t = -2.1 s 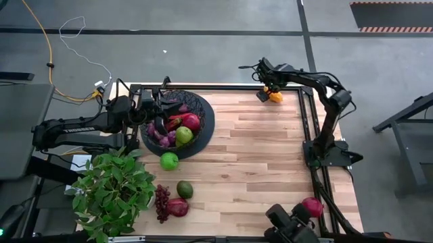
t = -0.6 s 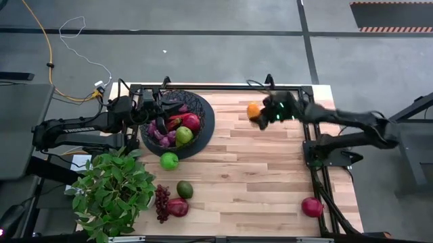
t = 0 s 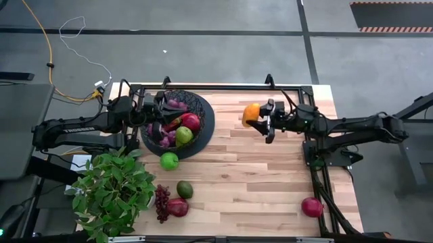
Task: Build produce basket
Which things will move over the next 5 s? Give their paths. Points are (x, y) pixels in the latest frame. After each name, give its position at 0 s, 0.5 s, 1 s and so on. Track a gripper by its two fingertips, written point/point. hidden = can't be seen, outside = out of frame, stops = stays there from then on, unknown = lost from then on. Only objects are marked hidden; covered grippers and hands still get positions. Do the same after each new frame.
orange mango: (251, 115) (249, 115) (240, 116) (228, 118) (225, 120) (225, 121) (225, 122) (225, 122) (225, 122) (219, 119) (195, 108)
robot's left gripper: (184, 112)/(184, 112) (184, 110)/(184, 110) (200, 106)/(200, 116) (219, 106)/(219, 120) (223, 111)/(223, 126) (227, 110)/(229, 126) (228, 114)/(229, 122) (228, 114)/(229, 123) (228, 115)/(229, 123) (225, 110)/(226, 119) (196, 100)/(198, 108)
robot's right gripper: (246, 120)/(246, 112) (246, 120)/(246, 112) (235, 123)/(235, 114) (223, 125)/(224, 116) (221, 128)/(222, 118) (221, 127)/(221, 118) (221, 128)/(222, 118) (221, 128)/(222, 119) (221, 128)/(222, 119) (225, 126)/(227, 111) (250, 117)/(255, 101)

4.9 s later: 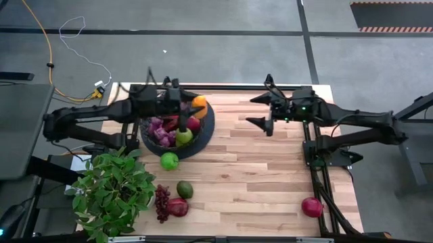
orange mango: (200, 107) (179, 113) (177, 113) (176, 111) (174, 110) (174, 115) (173, 120) stops
robot's left gripper: (202, 98)/(204, 107) (180, 103)/(182, 111) (179, 104)/(180, 112) (178, 99)/(180, 106) (176, 101)/(181, 107) (175, 111)/(179, 117) (175, 111)/(181, 119) (179, 95)/(188, 103) (184, 95)/(186, 104) (182, 105)/(183, 115) (182, 104)/(183, 115)
robot's right gripper: (245, 119)/(249, 102) (253, 121)/(258, 105) (255, 118)/(260, 103) (254, 114)/(259, 104) (251, 114)/(257, 104) (249, 114)/(256, 105) (249, 114)/(256, 105) (249, 112)/(255, 103) (250, 112)/(254, 102) (250, 115)/(253, 103) (248, 131)/(249, 117)

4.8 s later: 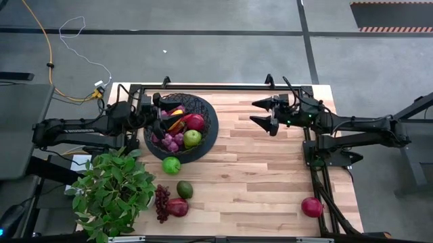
red pomegranate: (312, 207) (312, 207) (312, 207) (312, 207) (312, 207) (312, 207) (275, 169) (241, 130) (238, 119) (237, 112) (233, 115)
robot's left gripper: (182, 104)/(183, 115) (181, 103)/(183, 113) (181, 103)/(183, 114) (181, 103)/(183, 114) (181, 103)/(183, 114) (181, 103)/(183, 113) (181, 103)/(183, 113) (181, 102)/(183, 113) (182, 105)/(183, 117) (182, 104)/(183, 117) (197, 107)/(200, 121)
robot's right gripper: (250, 117)/(252, 104) (274, 167)/(277, 153) (304, 203)/(310, 188) (309, 213)/(315, 196) (310, 218)/(315, 200) (310, 217)/(315, 201) (289, 207)/(286, 191) (234, 140)/(238, 126) (231, 117)/(232, 107) (230, 117)/(232, 107) (227, 116)/(228, 111)

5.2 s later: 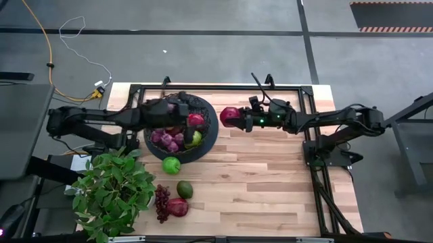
red pomegranate: (230, 117) (230, 117) (230, 117) (230, 117) (230, 119) (230, 120) (229, 122) (229, 122) (229, 122) (224, 119) (212, 114)
robot's left gripper: (207, 109)/(209, 123) (218, 110)/(221, 124) (219, 111)/(221, 127) (219, 105)/(223, 125) (225, 110)/(227, 130) (231, 110)/(234, 131) (233, 113)/(235, 132) (233, 113)/(235, 131) (233, 113)/(235, 131) (231, 112)/(233, 130) (208, 99)/(214, 116)
robot's right gripper: (225, 119)/(225, 115) (224, 120)/(225, 115) (224, 120)/(225, 115) (224, 119)/(225, 115) (224, 118)/(225, 114) (224, 123)/(224, 119) (224, 123)/(224, 119) (224, 124)/(224, 119) (224, 123)/(224, 119) (225, 125)/(224, 120) (237, 120)/(236, 112)

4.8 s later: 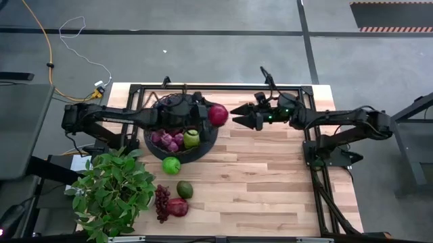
red pomegranate: (217, 115) (203, 112) (189, 109) (179, 105) (187, 103) (188, 107) stops
robot's left gripper: (220, 106)/(223, 124) (193, 97)/(198, 111) (181, 102)/(184, 114) (181, 99)/(186, 109) (185, 95)/(196, 104) (185, 101)/(195, 110) (186, 103)/(195, 113) (186, 97)/(197, 109) (187, 88)/(194, 103) (189, 105)/(193, 121) (189, 107)/(193, 123)
robot's right gripper: (232, 119)/(230, 113) (247, 120)/(249, 109) (261, 113)/(267, 100) (262, 114)/(268, 103) (261, 114)/(267, 103) (261, 115)/(267, 104) (261, 115)/(267, 104) (261, 115)/(267, 104) (262, 105)/(266, 95) (257, 110)/(261, 99) (251, 118)/(254, 102)

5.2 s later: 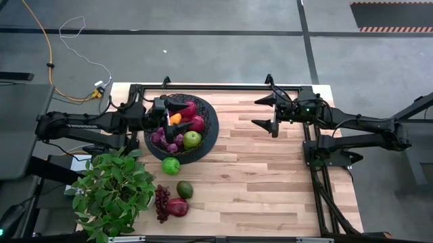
bright green apple: (171, 165) (171, 165) (171, 165) (171, 165) hidden hidden hidden hidden (177, 168) (192, 167) (209, 117)
robot's left gripper: (189, 107)/(193, 123) (176, 135)/(186, 144) (158, 171)/(174, 178) (162, 165)/(178, 173) (161, 165)/(177, 172) (162, 163)/(179, 169) (165, 165)/(182, 170) (168, 166)/(182, 172) (170, 166)/(182, 173) (195, 164)/(196, 177) (212, 104)/(213, 118)

